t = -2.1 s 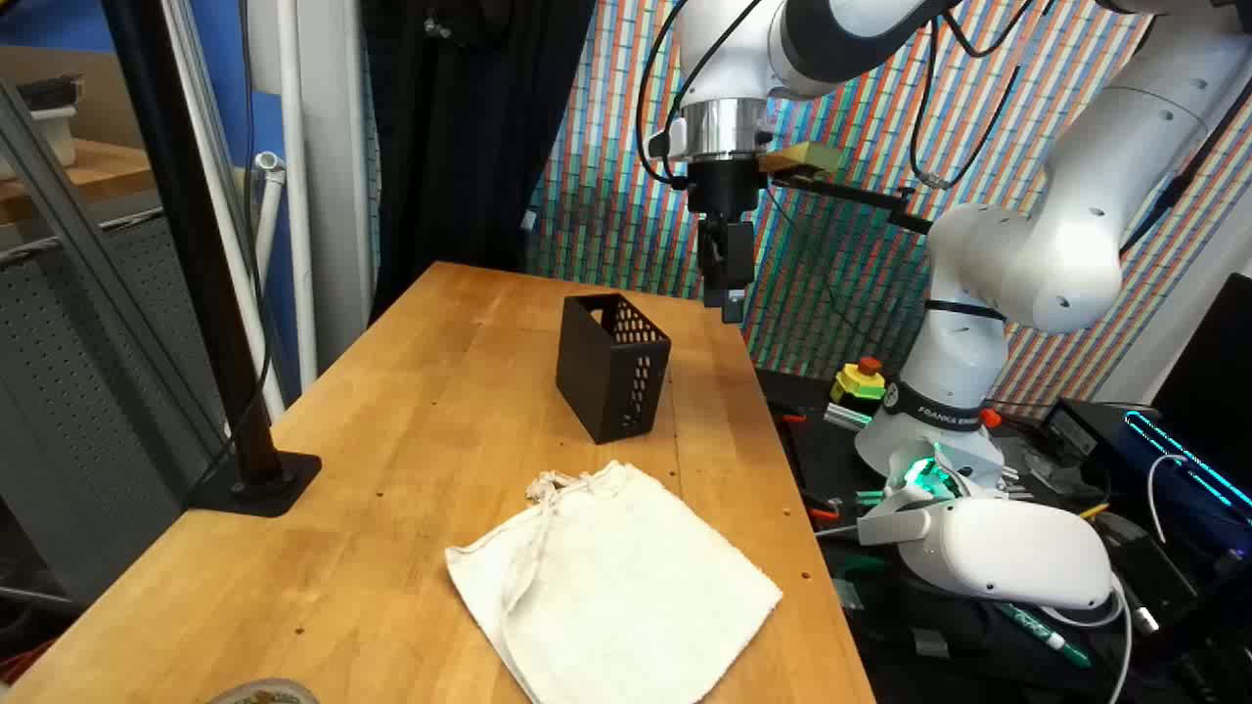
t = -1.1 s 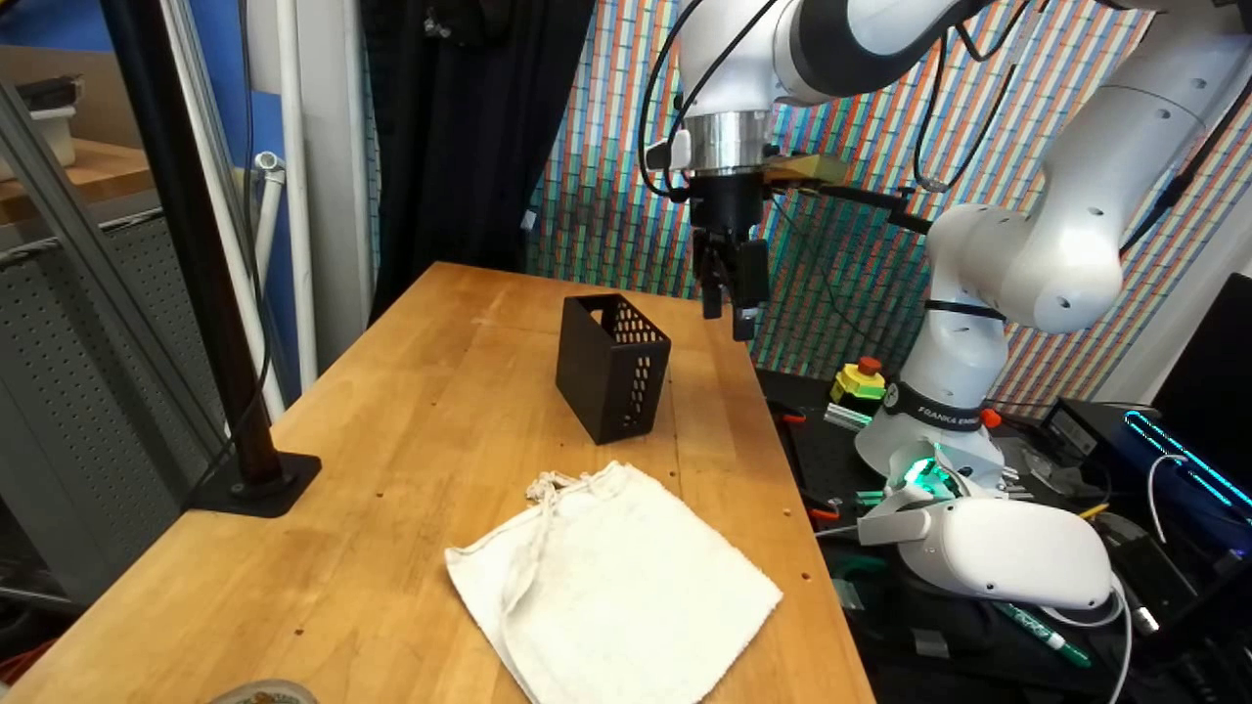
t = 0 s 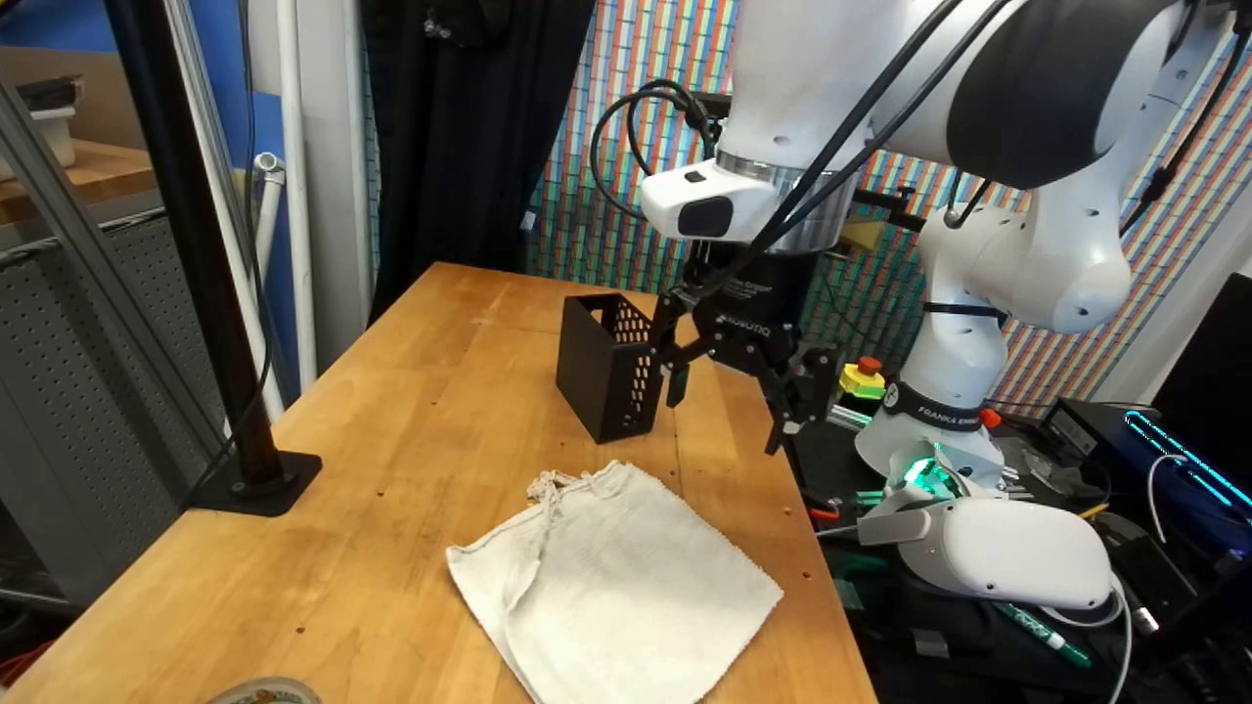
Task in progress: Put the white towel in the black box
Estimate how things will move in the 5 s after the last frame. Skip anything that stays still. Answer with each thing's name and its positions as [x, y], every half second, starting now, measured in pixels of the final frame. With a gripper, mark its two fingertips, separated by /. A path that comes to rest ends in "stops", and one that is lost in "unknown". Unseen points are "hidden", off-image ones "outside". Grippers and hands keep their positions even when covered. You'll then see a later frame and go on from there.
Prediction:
white towel: [612, 585] [612, 585] [612, 585] [612, 585] [612, 585] [611, 589] [601, 594] [585, 594] [585, 507] [632, 360] [648, 275]
gripper: [674, 402]/[764, 445] [644, 402]/[740, 441] [649, 418]/[743, 454] [624, 476]/[715, 502] [583, 515]/[676, 533] [569, 574]/[661, 583] [581, 582]/[636, 587] [590, 575]/[602, 578] [604, 471]/[620, 479] [669, 328]/[683, 336] [669, 248]/[679, 255]

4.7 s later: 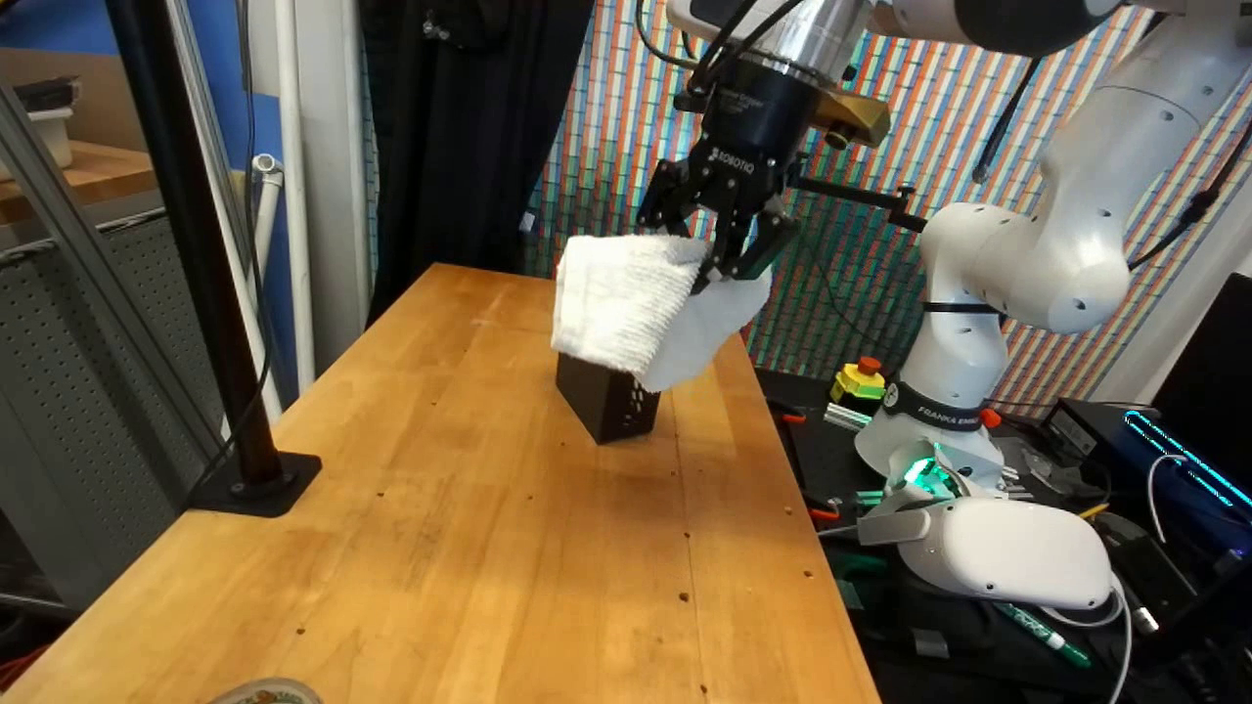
white towel: [651, 307] [646, 259] [634, 268] [621, 323] [617, 331] [614, 337] stops
gripper: [674, 289]/[686, 297] [664, 244]/[673, 251] [646, 256]/[656, 262] [638, 310]/[647, 316] [636, 319]/[645, 325] [624, 347]/[633, 354] [613, 340]/[633, 357] [613, 298]/[665, 342] [633, 283]/[676, 322] [647, 314]/[656, 323] [640, 323]/[647, 330]

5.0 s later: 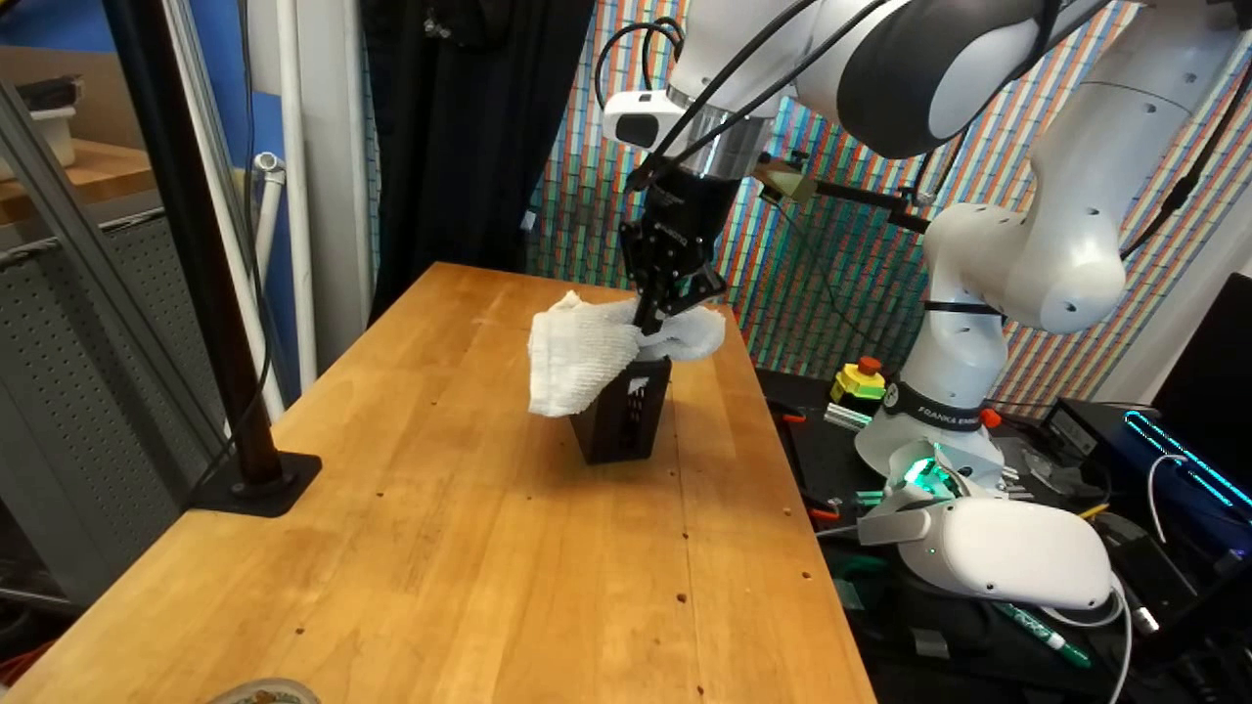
white towel: [612, 346] [610, 342] [606, 332] [593, 330] [596, 348] [618, 360] [618, 360] [619, 360] [620, 368] [618, 391] [617, 404]
black perforated box: [618, 385] [615, 385] [603, 381] [593, 381] [601, 398] [616, 415] stops
gripper: [640, 323]/[647, 330] [625, 316]/[632, 323] [604, 343]/[611, 349] [588, 352]/[595, 357] [596, 361]/[604, 366] [639, 340]/[649, 346] [634, 308]/[642, 316] [610, 321]/[616, 329] [607, 356]/[612, 363] [605, 388]/[610, 396] [605, 405]/[610, 412]

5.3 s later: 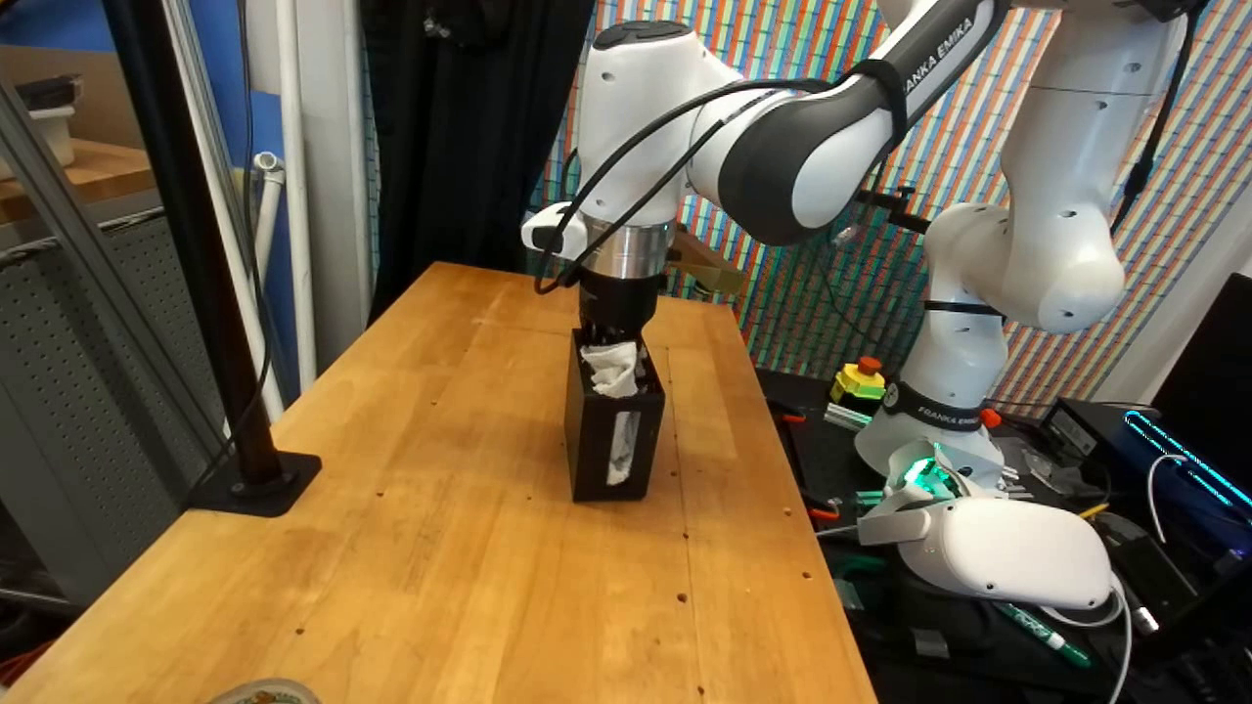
gripper: [604, 401]/[608, 408] [617, 365]/[624, 373] [604, 310]/[612, 320] [590, 325]/[598, 335] [593, 357]/[601, 367] [623, 361]/[630, 371] [635, 372]/[641, 381] [626, 362]/[632, 371] [605, 377]/[610, 385] [586, 390]/[591, 397] [582, 390]/[586, 398]

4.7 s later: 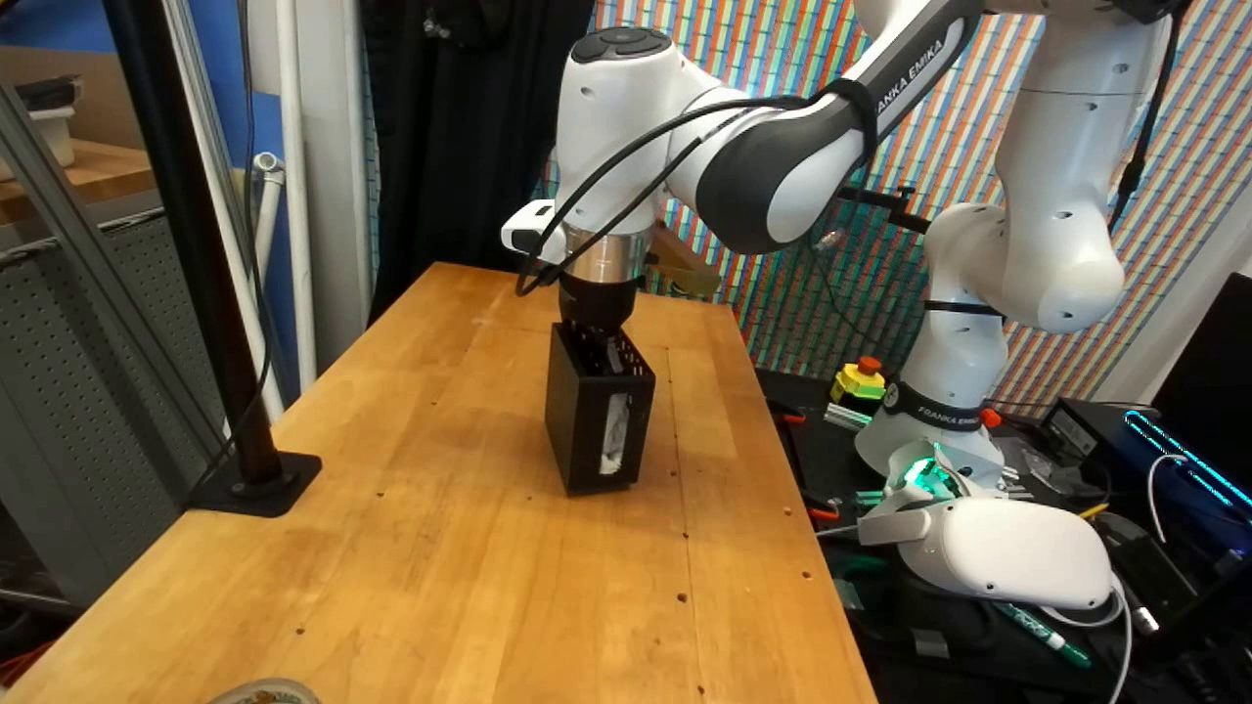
gripper: [584, 390]/[588, 397] [580, 388]/[584, 396] [590, 343]/[596, 353] [596, 334]/[601, 344] [587, 371]/[592, 380] [591, 389]/[596, 398] [580, 405]/[584, 413] [576, 407]/[581, 415] [575, 405]/[579, 412] [573, 359]/[579, 368] [572, 341]/[593, 371]

